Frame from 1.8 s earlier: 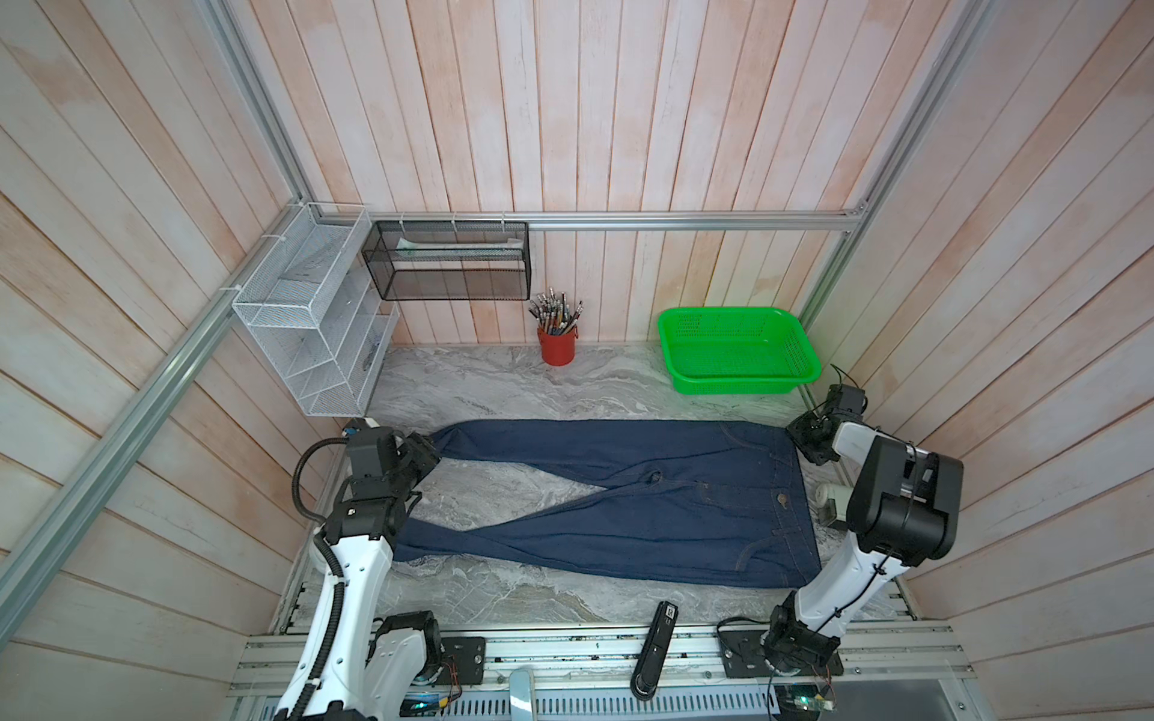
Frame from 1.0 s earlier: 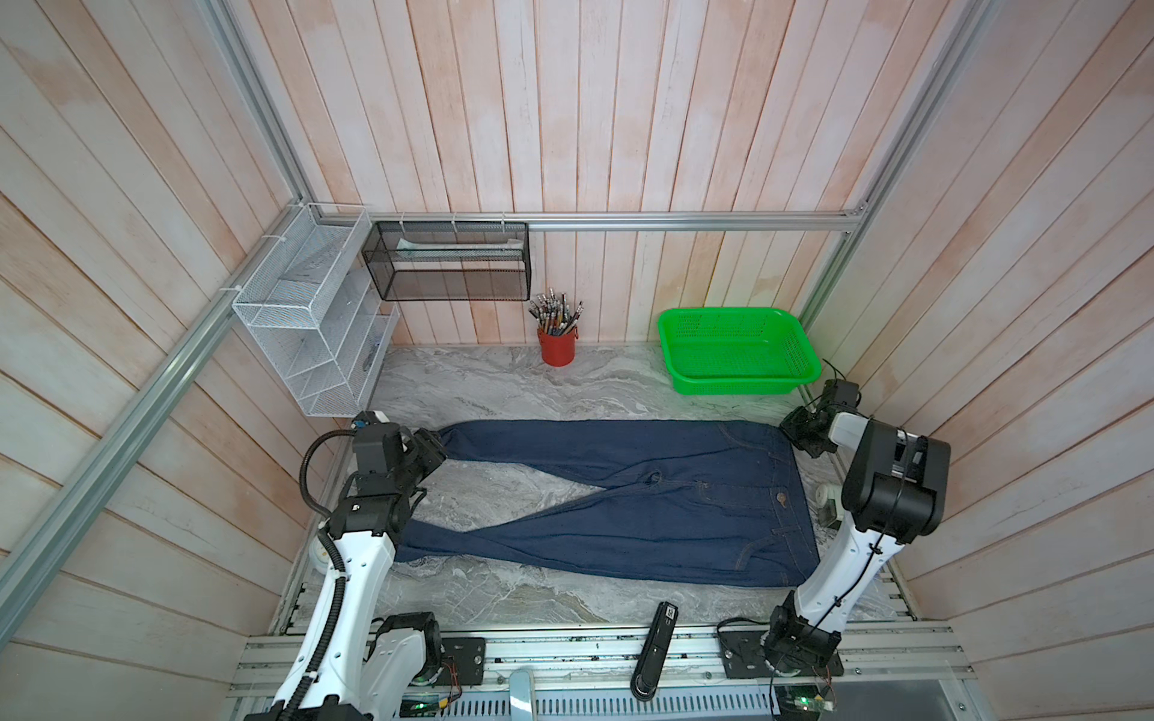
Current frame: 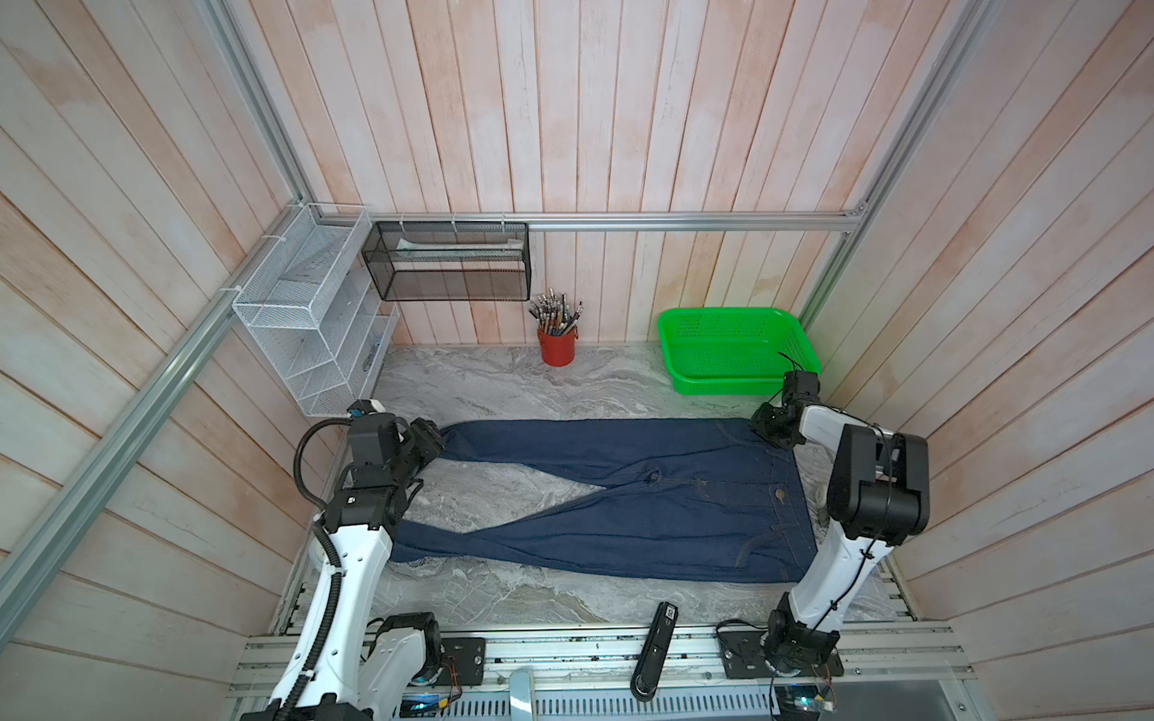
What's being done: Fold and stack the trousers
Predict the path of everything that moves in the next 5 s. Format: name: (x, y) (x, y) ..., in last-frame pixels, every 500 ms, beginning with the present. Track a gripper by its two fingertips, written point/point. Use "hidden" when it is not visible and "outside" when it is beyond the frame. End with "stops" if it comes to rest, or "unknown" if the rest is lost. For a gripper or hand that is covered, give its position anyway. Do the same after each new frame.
dark blue trousers: (649, 497) (660, 492) (667, 490) (667, 490) (667, 490) (666, 490) (661, 488) (656, 486) (646, 481) (642, 481) (637, 478)
robot's left gripper: (409, 444)/(433, 425) (406, 437)/(432, 417) (418, 441)/(445, 424) (423, 436)/(449, 421) (433, 428)/(446, 419) (440, 416)/(442, 415) (431, 422)/(433, 422) (428, 386)/(429, 386) (409, 382)/(410, 381) (404, 389)/(406, 388) (409, 379)/(411, 378)
robot's right gripper: (755, 428)/(763, 434) (792, 433)/(800, 440) (753, 402)/(768, 411) (703, 412)/(717, 418) (687, 421)/(700, 426) (688, 425)/(702, 430) (688, 428)/(702, 432) (689, 428)/(703, 433) (708, 433)/(722, 439) (736, 441)/(748, 448) (750, 419)/(760, 426)

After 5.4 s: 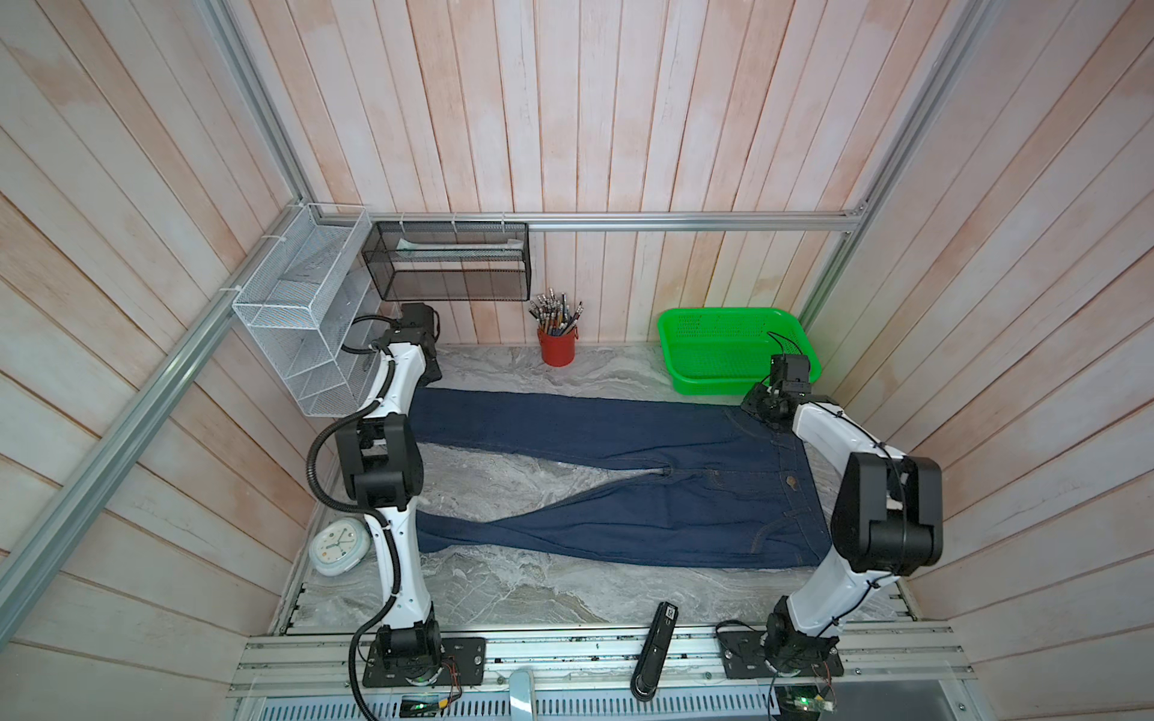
robot's left gripper: (395, 382)/(423, 375) (380, 450)/(411, 429) (386, 540)/(411, 504) (411, 530)/(411, 530) (525, 419)/(525, 419) (529, 470)/(530, 470) (537, 482)/(537, 482) (539, 484)/(540, 485) (492, 443)/(531, 453) (375, 424)/(420, 402) (363, 430)/(409, 404)
robot's right gripper: (749, 402)/(765, 412) (670, 434)/(688, 439) (650, 469)/(668, 473) (651, 466)/(668, 470) (666, 455)/(683, 460) (658, 446)/(675, 448) (596, 464)/(604, 443) (557, 478)/(557, 477) (528, 497)/(528, 497) (483, 540)/(483, 540) (484, 597)/(490, 559)

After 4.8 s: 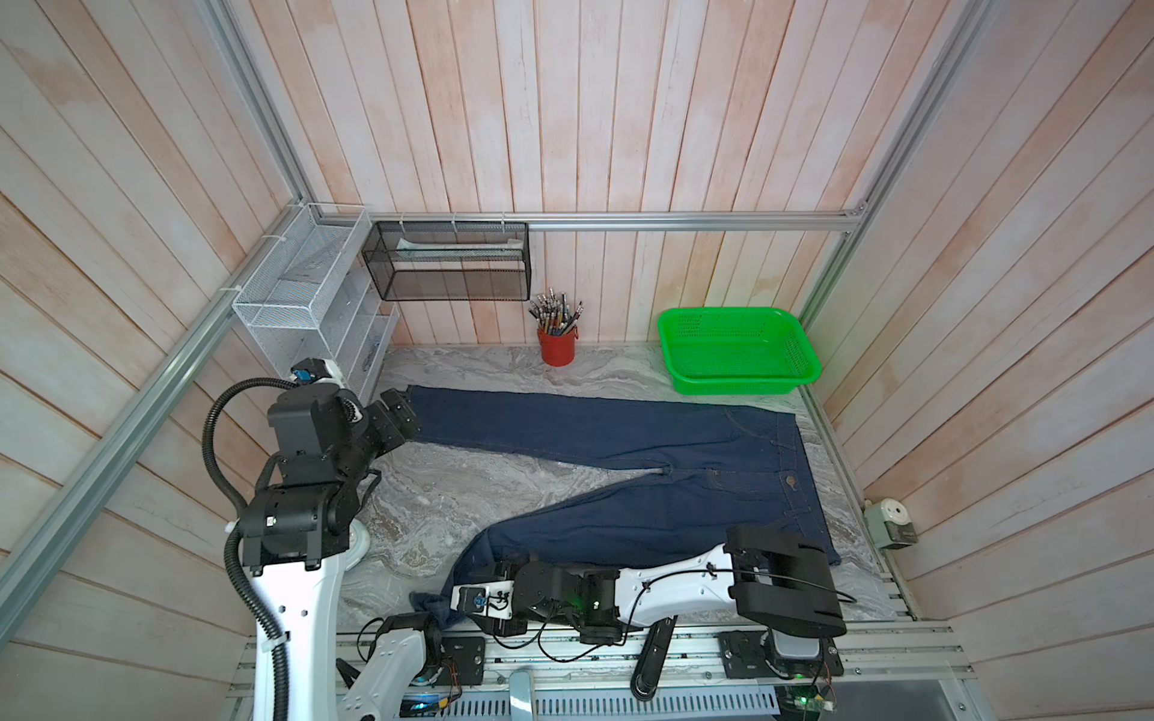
dark blue trousers: (638, 488) (635, 488) (633, 490) (629, 489) (625, 487) (618, 483) stops
robot's left gripper: (358, 423)/(406, 397) (413, 498)/(444, 474) (457, 571)/(485, 546) (458, 572)/(475, 557) (458, 543)/(458, 543) (450, 481)/(450, 481) (420, 457)/(441, 454) (431, 529)/(449, 511) (419, 551)/(423, 540) (413, 568)/(419, 546) (402, 532)/(402, 532)
robot's right gripper: (466, 611)/(470, 577) (533, 529)/(548, 499) (562, 517)/(577, 498) (568, 512)/(584, 497) (601, 493)/(613, 487) (657, 510)/(669, 512) (667, 496)/(678, 500) stops

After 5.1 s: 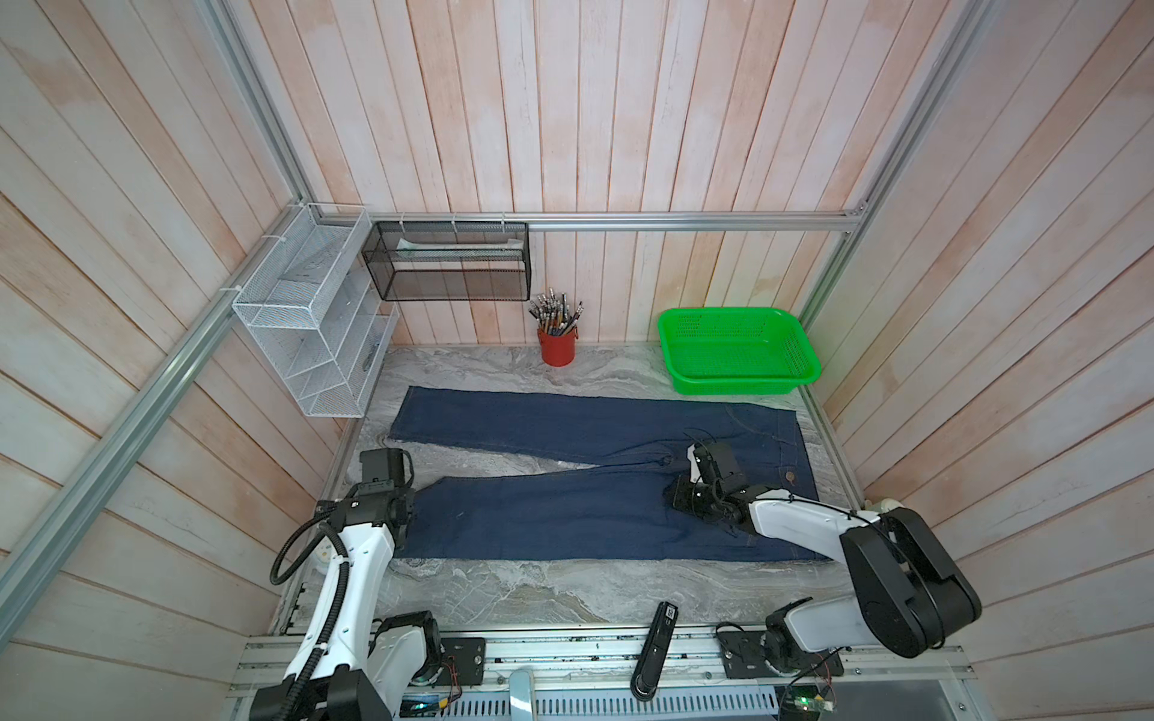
robot's left gripper: (393, 519)/(393, 518) (369, 507)/(369, 505) (364, 497)/(367, 475) (424, 510)/(432, 491) (411, 524)/(419, 505) (412, 529)/(423, 509) (409, 532)/(419, 511) (408, 509)/(420, 487) (417, 455)/(433, 437) stops
robot's right gripper: (665, 494)/(676, 497) (675, 505)/(686, 509) (682, 511)/(695, 516) (692, 508)/(702, 514) (713, 528)/(724, 535) (765, 508)/(776, 518) (777, 530)/(788, 542) (788, 488)/(801, 503) (811, 408)/(822, 420) (803, 410)/(812, 419) (797, 415)/(805, 423)

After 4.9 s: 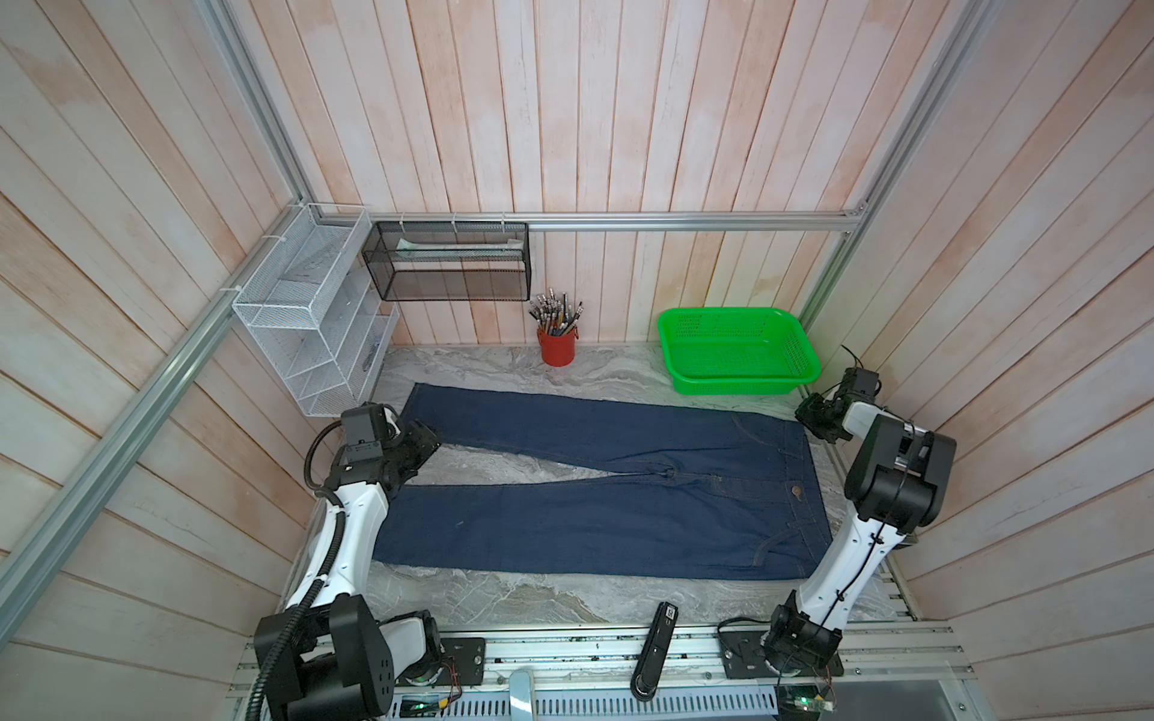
robot's left gripper: (423, 448)/(439, 431) (423, 448)/(439, 431) (418, 445)/(435, 428) (414, 442)/(432, 425) (413, 441)/(430, 423) (409, 442)/(427, 424) (397, 437)/(416, 419) (386, 438)/(406, 420) (378, 434)/(400, 416) (405, 408)/(424, 391) (422, 386)/(437, 370)
robot's right gripper: (797, 413)/(806, 421) (797, 409)/(807, 417) (794, 414)/(800, 419) (795, 419)/(795, 419) (798, 416)/(798, 416) (798, 409)/(807, 428) (794, 411)/(797, 430) (791, 418)/(794, 435) (793, 432)/(793, 432) (794, 424)/(794, 424) (779, 441)/(779, 441)

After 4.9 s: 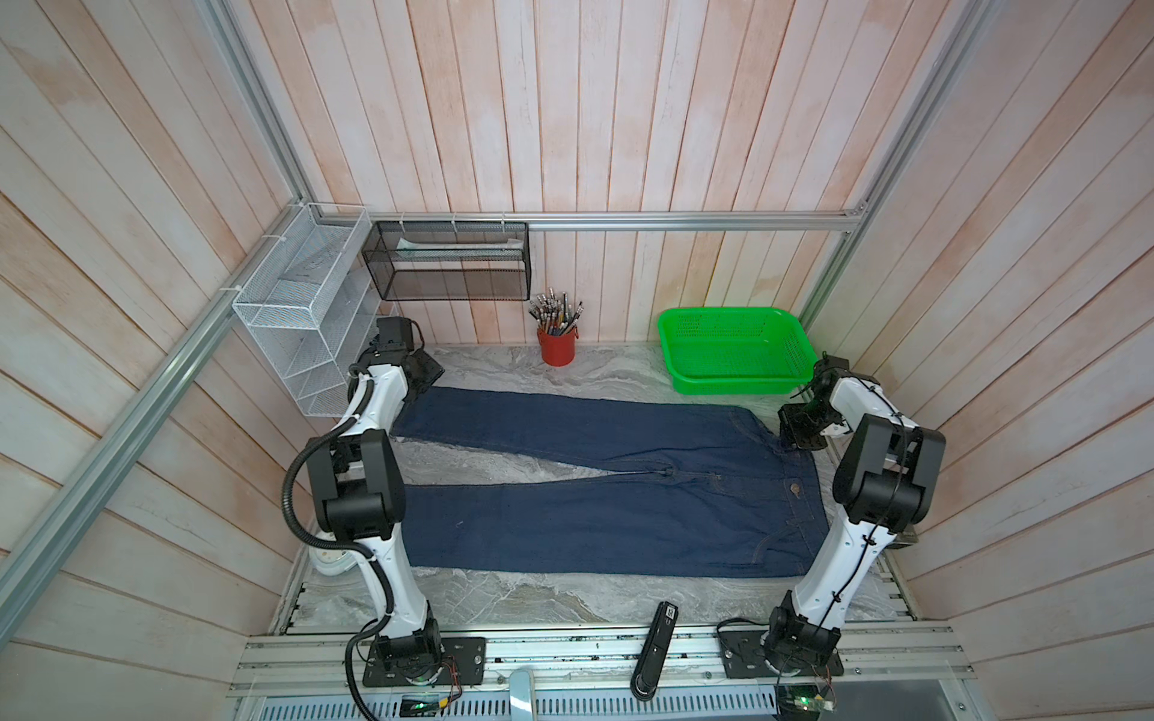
dark blue trousers: (608, 488) (608, 488) (608, 488) (609, 488) (609, 488) (609, 488) (609, 488) (605, 493) (601, 507) (602, 516) (608, 530)
robot's left gripper: (419, 388)/(435, 371) (413, 377)/(431, 362) (405, 393)/(424, 380) (407, 394)/(425, 382) (409, 393)/(422, 385) (416, 388)/(416, 387) (420, 381)/(421, 381) (402, 408)/(402, 408) (366, 443)/(367, 442) (361, 449)/(362, 449) (345, 472)/(345, 472)
robot's right gripper: (781, 443)/(781, 443) (772, 433)/(772, 433) (778, 434)/(778, 434) (793, 437)/(793, 437) (795, 434)/(795, 434) (792, 432)/(792, 432) (798, 424)/(798, 424) (818, 452)/(818, 452) (834, 478)/(834, 478) (843, 464)/(843, 464) (856, 503)/(856, 503)

